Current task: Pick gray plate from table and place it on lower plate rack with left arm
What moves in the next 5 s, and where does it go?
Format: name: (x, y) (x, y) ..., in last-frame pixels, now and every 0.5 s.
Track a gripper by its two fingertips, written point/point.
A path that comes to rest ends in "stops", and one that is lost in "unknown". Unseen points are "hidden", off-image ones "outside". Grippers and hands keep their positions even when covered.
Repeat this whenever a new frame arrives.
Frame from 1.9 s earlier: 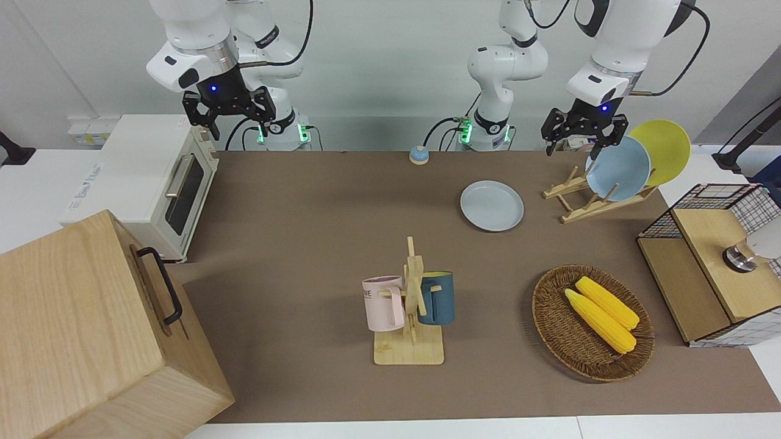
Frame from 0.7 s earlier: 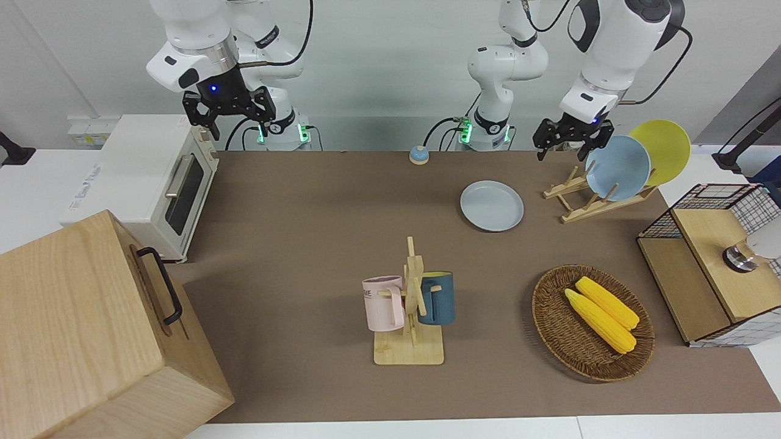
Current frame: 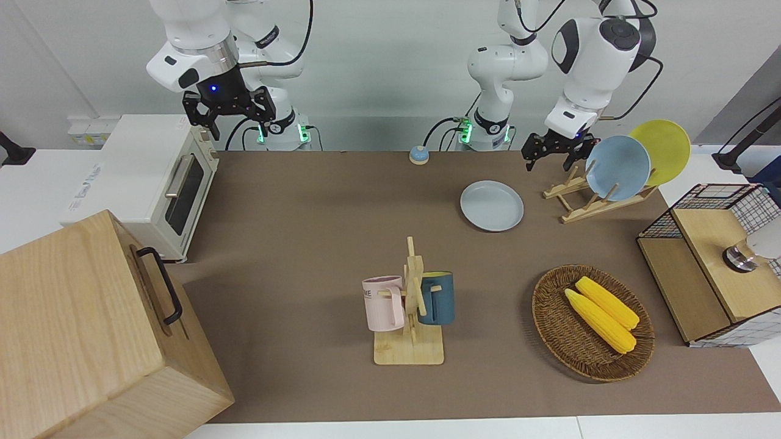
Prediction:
gray plate: (492, 205) (492, 205) (492, 205) (492, 206) (492, 212) (494, 205) (503, 182) (521, 157) (548, 141) (588, 136) (617, 136)
robot's left gripper: (525, 178)/(557, 178) (515, 197)/(544, 195) (509, 208)/(536, 207) (508, 216)/(531, 215) (516, 217)/(520, 217) (520, 205)/(523, 205) (530, 183)/(534, 183) (554, 150)/(558, 150) (584, 133)/(589, 132) (632, 119)/(637, 117) (651, 113)/(656, 110)

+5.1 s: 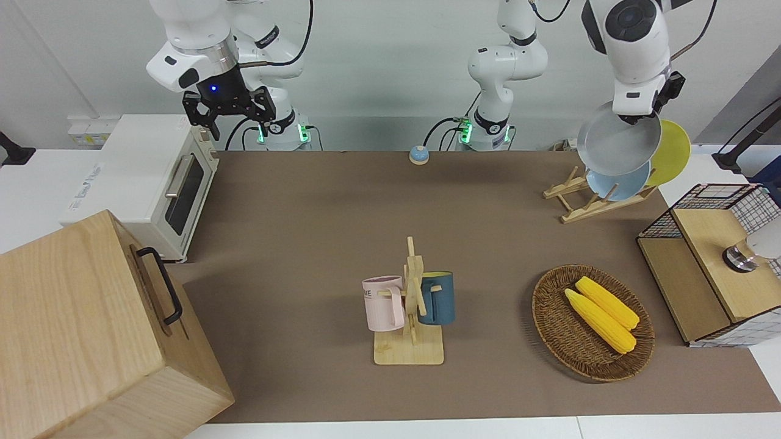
gray plate: (619, 138) (609, 154) (599, 167) (595, 174) (586, 179) (585, 180) stops
robot's left gripper: (651, 115)/(656, 111) (636, 126)/(640, 122) (619, 142)/(622, 138) (611, 147)/(614, 144) (603, 152)/(606, 149) (602, 153)/(605, 150) (603, 153)/(606, 149) (598, 158)/(600, 154) (594, 164)/(603, 149) (593, 173)/(616, 145) (567, 171)/(597, 146)

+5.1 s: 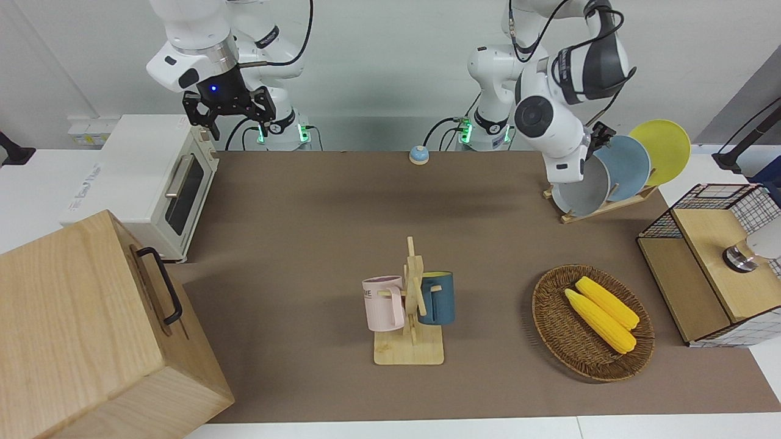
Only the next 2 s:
robot's left gripper: (562, 170)/(592, 146) (530, 159)/(564, 145) (533, 139)/(568, 132) (544, 136)/(581, 133) (541, 137)/(578, 134)

